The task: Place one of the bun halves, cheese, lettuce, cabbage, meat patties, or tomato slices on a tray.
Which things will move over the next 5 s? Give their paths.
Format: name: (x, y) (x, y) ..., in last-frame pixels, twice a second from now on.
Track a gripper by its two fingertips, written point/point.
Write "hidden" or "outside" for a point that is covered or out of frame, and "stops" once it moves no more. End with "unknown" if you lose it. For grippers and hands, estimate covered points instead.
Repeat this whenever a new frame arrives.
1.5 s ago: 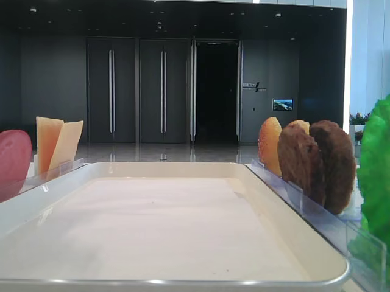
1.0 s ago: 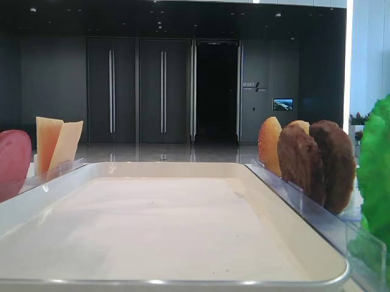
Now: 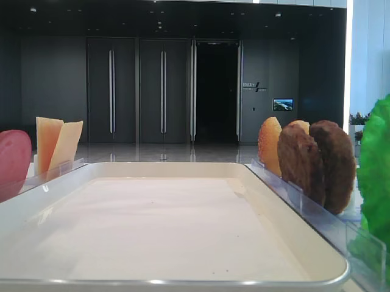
flat toasted bun half: hidden hidden hidden hidden hidden hidden (51, 41) (92, 39) (165, 70) (173, 99) (155, 125)
black robot gripper: outside outside outside outside outside outside (58, 15)/(29, 33) (95, 10)/(70, 30) (164, 43)/(143, 65) (169, 73)/(149, 95) (150, 99)/(129, 120)

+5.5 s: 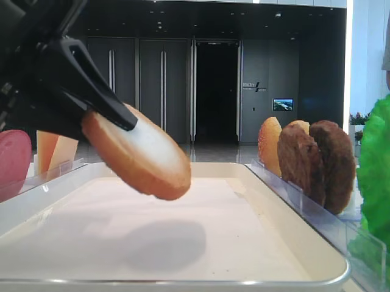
flat toasted bun half: (136, 151) (138, 175) (133, 180) (132, 189) (130, 199) (128, 208) (125, 218) (121, 229) (118, 237) stops
black robot gripper: (130, 126)/(108, 146) (133, 152)/(110, 172) (129, 158)/(105, 177) (136, 158)/(104, 192) (143, 158)/(102, 207) (148, 158)/(101, 218) outside outside outside outside outside

